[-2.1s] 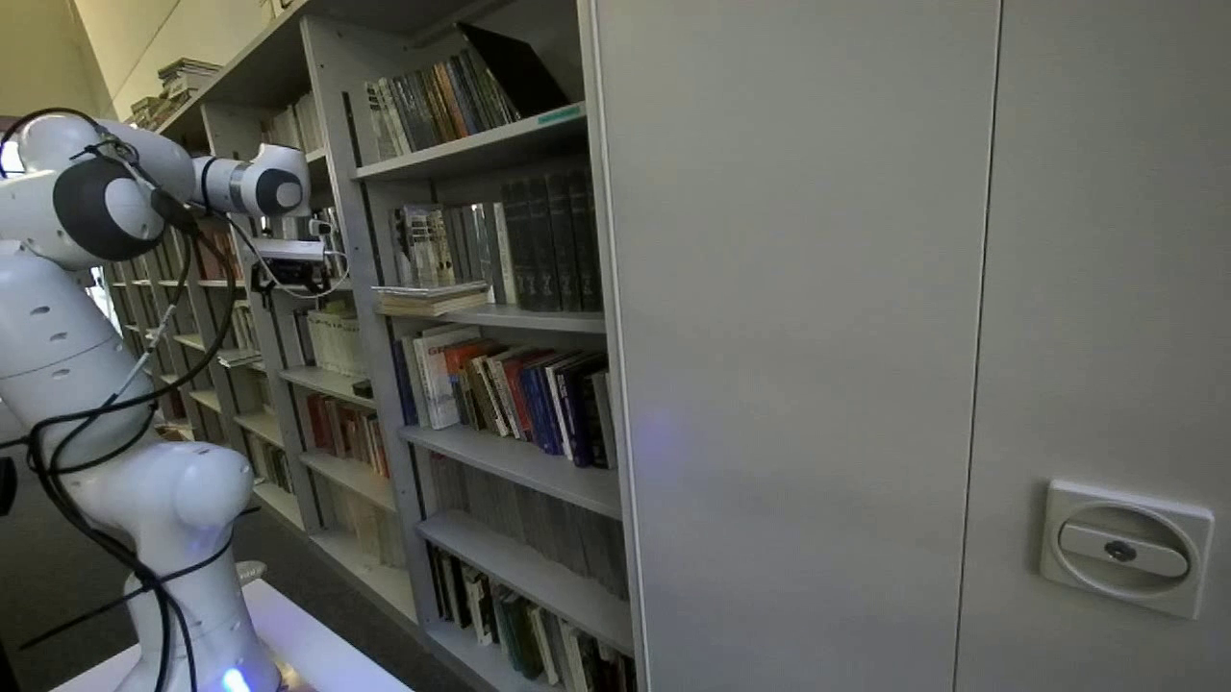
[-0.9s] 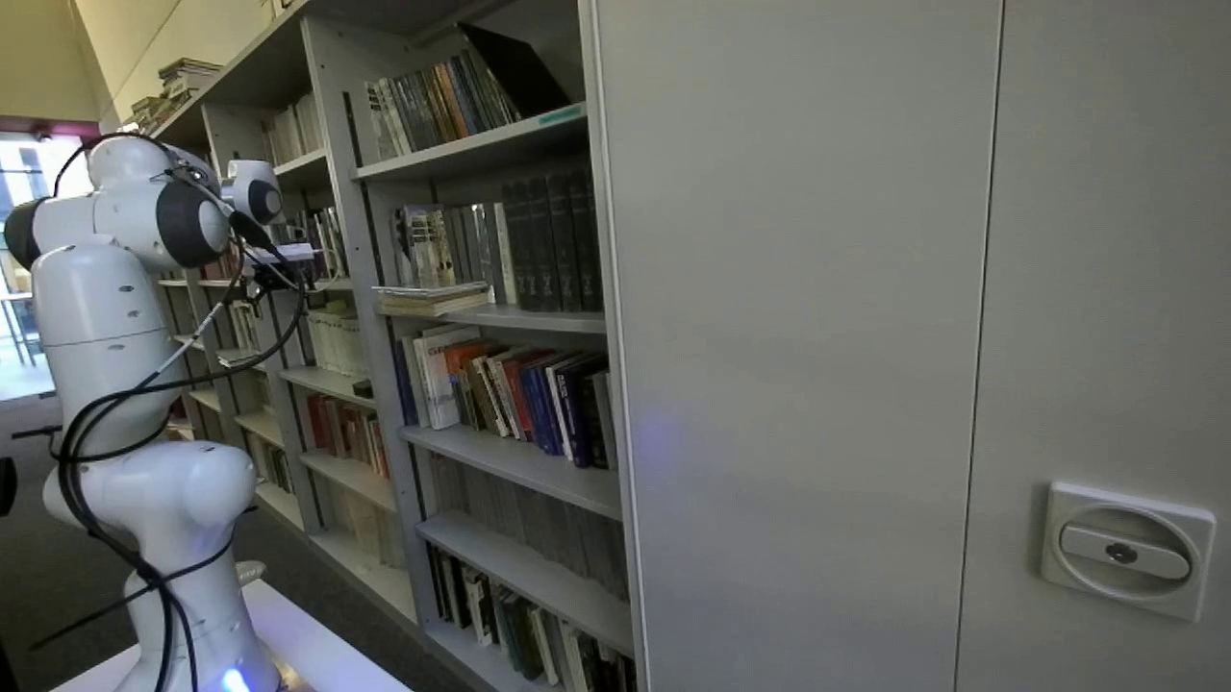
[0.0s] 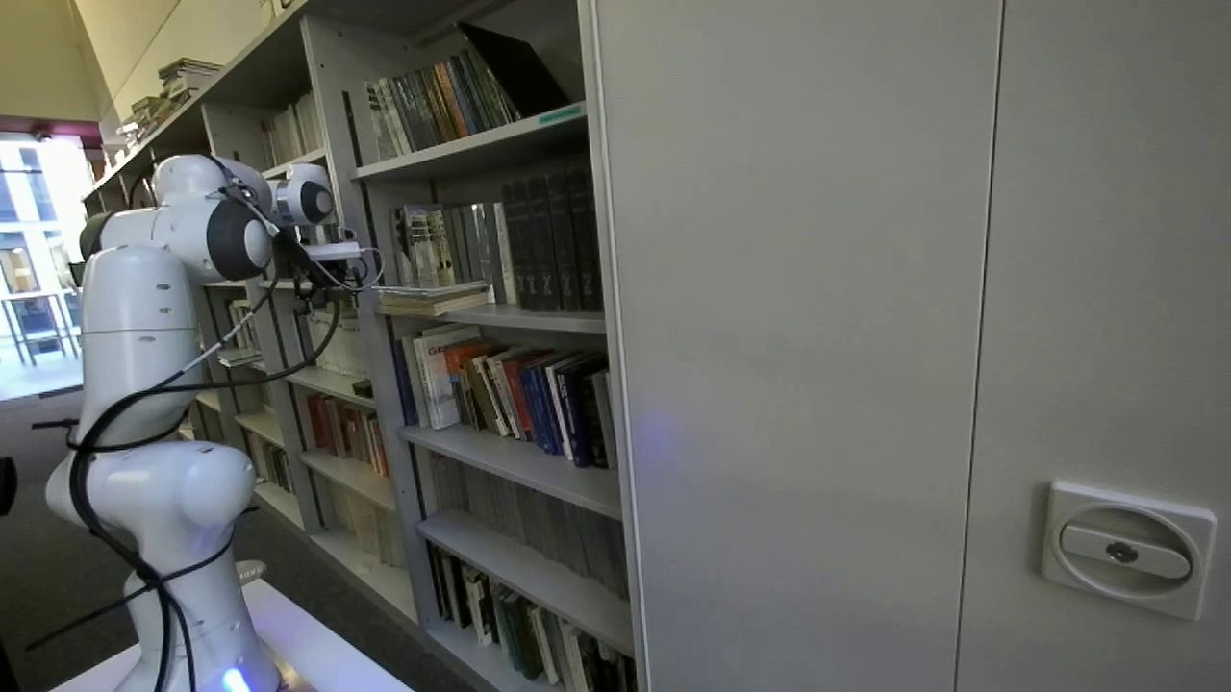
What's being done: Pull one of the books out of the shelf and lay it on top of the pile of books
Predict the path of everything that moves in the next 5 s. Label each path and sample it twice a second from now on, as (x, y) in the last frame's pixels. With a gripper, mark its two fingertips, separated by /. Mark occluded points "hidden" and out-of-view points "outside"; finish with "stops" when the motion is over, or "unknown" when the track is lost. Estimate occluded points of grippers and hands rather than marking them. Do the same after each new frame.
gripper: (357, 309)/(319, 314) (362, 307)/(324, 311) (362, 311)/(334, 314) (363, 312)/(357, 313) (369, 310)/(368, 311) (377, 303)/(377, 303) (386, 295)/(386, 295) (390, 294)/(390, 294) (388, 297)/(388, 298) (390, 297)/(389, 298) (402, 284)/(402, 284)

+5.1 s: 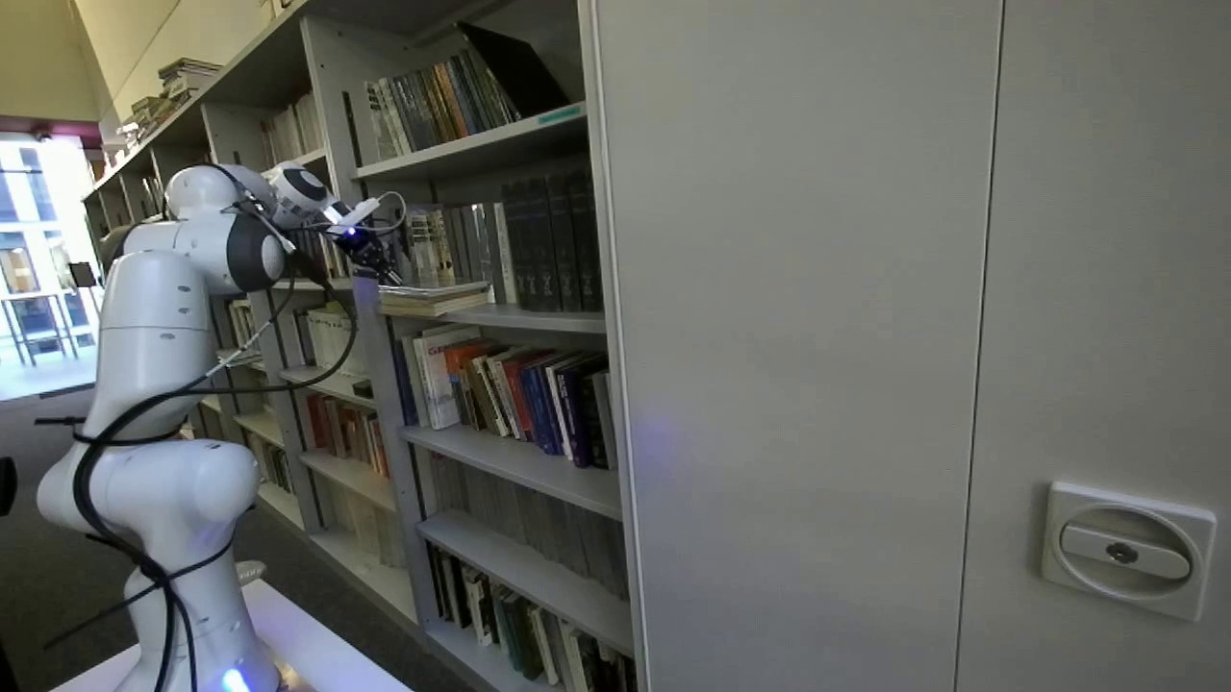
gripper: (403, 282)/(403, 282) (406, 281)/(406, 281) (399, 286)/(399, 286) (403, 290)/(403, 291) (408, 292)/(408, 292) (408, 283)/(408, 283) (392, 300)/(392, 300) (334, 313)/(334, 313) (307, 307)/(306, 307) (312, 310)/(299, 309) (368, 300)/(335, 297)

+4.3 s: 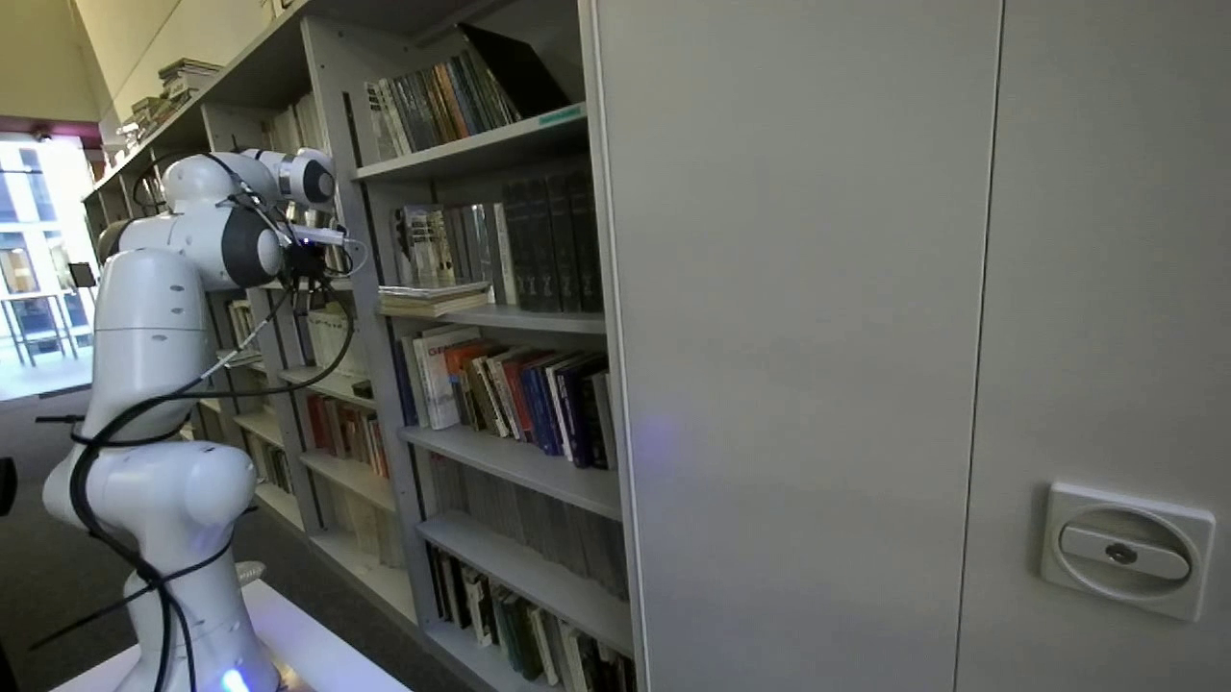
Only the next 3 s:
gripper: (312, 309)/(300, 308) (340, 305)/(311, 303) (405, 302)/(368, 295) (389, 326)/(353, 316) (388, 326)/(350, 317) (407, 345)/(369, 335) (404, 358)/(367, 347)

